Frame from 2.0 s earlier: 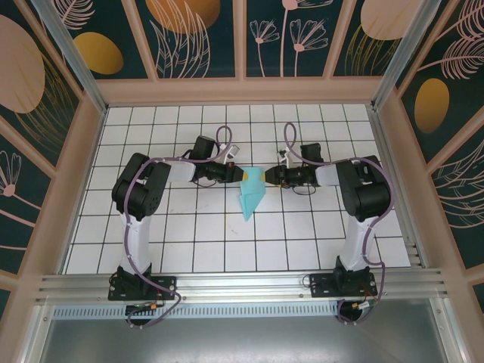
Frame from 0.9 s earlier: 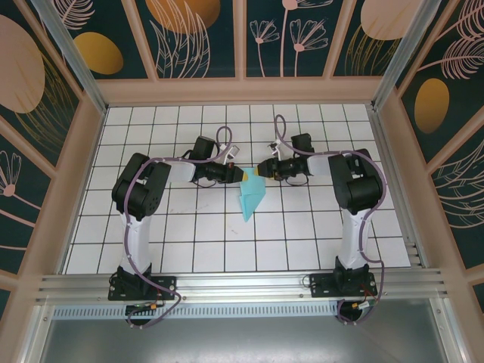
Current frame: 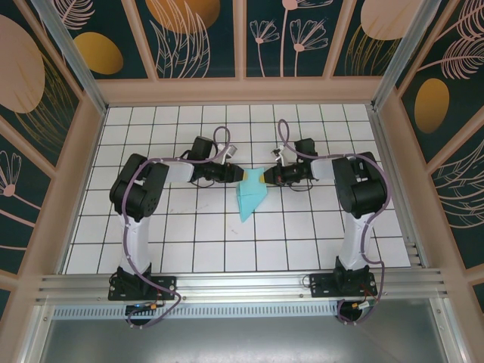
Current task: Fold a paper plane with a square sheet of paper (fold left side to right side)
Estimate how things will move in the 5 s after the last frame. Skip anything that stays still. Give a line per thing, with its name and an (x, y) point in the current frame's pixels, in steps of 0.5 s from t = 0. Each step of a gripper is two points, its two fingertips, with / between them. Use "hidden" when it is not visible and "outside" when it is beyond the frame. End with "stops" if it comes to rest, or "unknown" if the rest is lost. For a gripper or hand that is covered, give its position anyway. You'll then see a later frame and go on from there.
robot's left gripper: (241, 177)/(246, 177) (228, 160)/(236, 162) (246, 203)/(256, 206) (244, 205)/(258, 210) (241, 204)/(256, 211) (238, 205)/(250, 211) (241, 207)/(248, 211) (248, 209)/(249, 209) (250, 207)/(250, 207) (246, 203)/(246, 203) (246, 200)/(246, 200)
robot's right gripper: (260, 180)/(260, 180) (262, 180)/(262, 180) (259, 183)/(260, 183) (258, 180)/(258, 181) (256, 181)/(256, 181) (256, 181)/(256, 182) (256, 182)/(257, 182) (259, 177)/(265, 180) (269, 176)/(279, 181) (254, 184)/(265, 188) (248, 186)/(260, 190)

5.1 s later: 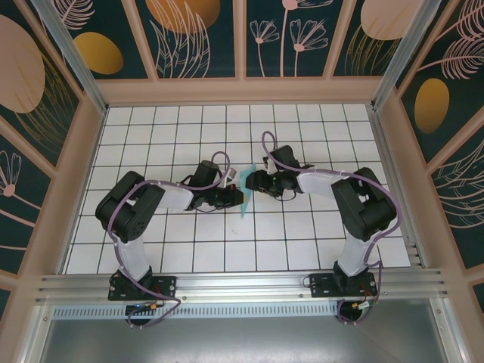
robot's left gripper: (245, 201)/(246, 200) (244, 201)/(244, 201) (244, 201)/(245, 201) (236, 194)/(239, 192) (236, 183)/(240, 181) (239, 181)/(240, 180) (241, 181)/(242, 181) (242, 181)/(242, 181) (242, 181)/(242, 181) (244, 181)/(244, 180) (248, 179)/(249, 178)
robot's right gripper: (247, 186)/(259, 190) (243, 185)/(255, 188) (244, 185)/(255, 188) (245, 185)/(255, 188) (245, 185)/(255, 188) (245, 185)/(255, 189) (244, 185)/(255, 188) (254, 180)/(262, 183) (252, 172)/(264, 178) (250, 168)/(265, 175) (250, 168)/(265, 176)

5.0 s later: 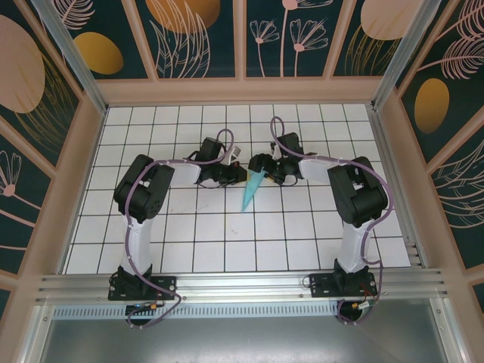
robot's left gripper: (248, 179)/(249, 178) (248, 181)/(248, 181) (248, 181)/(248, 181) (248, 181)/(248, 181) (247, 181)/(247, 181) (247, 181)/(247, 181) (247, 181)/(247, 181) (247, 181)/(247, 181) (237, 180)/(241, 179) (242, 187)/(245, 186) (254, 199)/(257, 199)

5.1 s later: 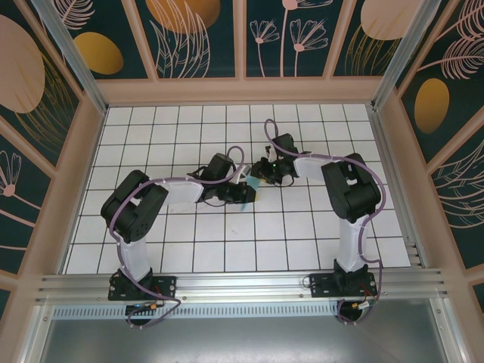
robot's left gripper: (254, 199)/(257, 199) (251, 201)/(254, 201) (251, 203)/(254, 202) (252, 204)/(255, 203) (252, 204)/(254, 204) (252, 204)/(253, 204) (252, 204)/(253, 204) (251, 204)/(253, 204) (248, 213)/(249, 213) (246, 220)/(248, 220) (253, 200)/(255, 200)
robot's right gripper: (252, 175)/(258, 178) (252, 175)/(258, 178) (252, 175)/(257, 178) (253, 175)/(258, 177) (249, 178)/(251, 179) (249, 185)/(251, 185) (254, 176)/(257, 177) (258, 171)/(261, 172) stops

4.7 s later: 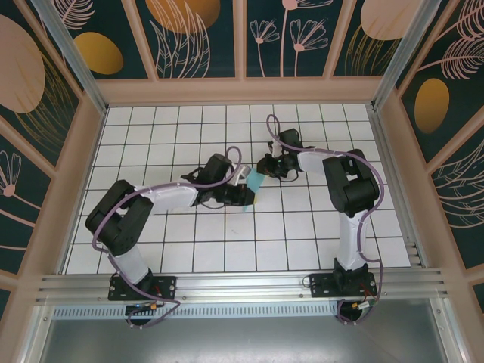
robot's left gripper: (254, 201)/(256, 201) (251, 204)/(253, 204) (251, 204)/(253, 204) (251, 204)/(252, 204) (251, 204)/(252, 204) (251, 204)/(252, 204) (251, 204)/(252, 204) (246, 211)/(248, 211) (239, 210)/(243, 210) (216, 178)/(230, 178) (207, 170)/(223, 169)
robot's right gripper: (257, 171)/(260, 172) (257, 170)/(260, 172) (257, 176)/(259, 177) (248, 187)/(251, 188) (255, 177)/(257, 178) (260, 169)/(263, 170) (264, 166)/(266, 167) (264, 165)/(267, 166) (272, 146)/(283, 148) (255, 172)/(269, 175) (258, 183)/(260, 183)

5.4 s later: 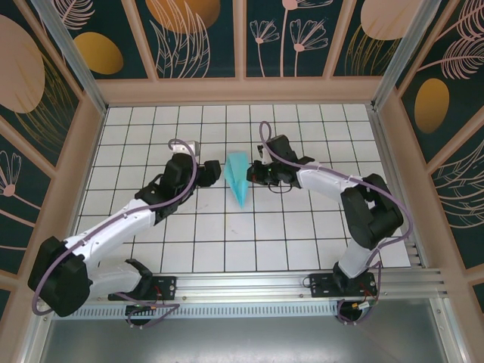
turquoise folded paper plane: (237, 175) (241, 181) (245, 187) (245, 187) (245, 180) (244, 154) (241, 151) (241, 155) stops
robot's left gripper: (198, 165)/(216, 163) (191, 164)/(211, 162) (182, 164)/(209, 161) (180, 164)/(207, 160) (180, 164)/(207, 161) (174, 162)/(202, 159) (174, 163)/(202, 161) (176, 164)/(204, 163) (176, 165)/(204, 164) (176, 164)/(204, 162) (144, 157)/(169, 146)
robot's right gripper: (248, 177)/(248, 177) (262, 181)/(269, 182) (243, 189)/(257, 186) (242, 194)/(254, 192) (247, 194)/(249, 193) (245, 156)/(247, 156) (243, 158)/(244, 158) (243, 162)/(245, 162) (240, 162)/(248, 162) (235, 153)/(248, 151) (283, 147)/(307, 146)

